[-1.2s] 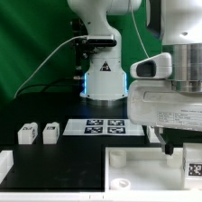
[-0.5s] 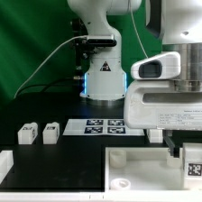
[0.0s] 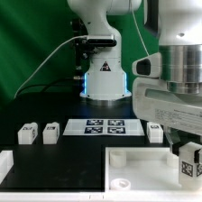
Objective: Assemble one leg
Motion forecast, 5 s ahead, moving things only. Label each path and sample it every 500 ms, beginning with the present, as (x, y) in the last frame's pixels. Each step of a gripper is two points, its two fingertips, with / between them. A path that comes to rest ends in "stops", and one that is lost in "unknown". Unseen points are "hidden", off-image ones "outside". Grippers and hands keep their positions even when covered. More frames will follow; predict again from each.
white table leg with marker tags: (193, 167) (194, 166) (194, 167) (194, 167) (194, 167) (194, 167) (186, 165) (183, 165) (185, 164) stops
white square tabletop: (154, 172) (154, 171) (154, 172) (154, 172) (154, 172) (154, 172) (150, 170) (148, 169) (151, 170) stops
gripper: (181, 155)/(197, 161) (188, 152)/(190, 160) (188, 150)/(192, 164) (190, 150)/outside (173, 156)/outside (180, 160)/outside (175, 158)/(195, 163) (174, 158)/(193, 163) (174, 139)/outside (175, 133)/outside (175, 134)/outside

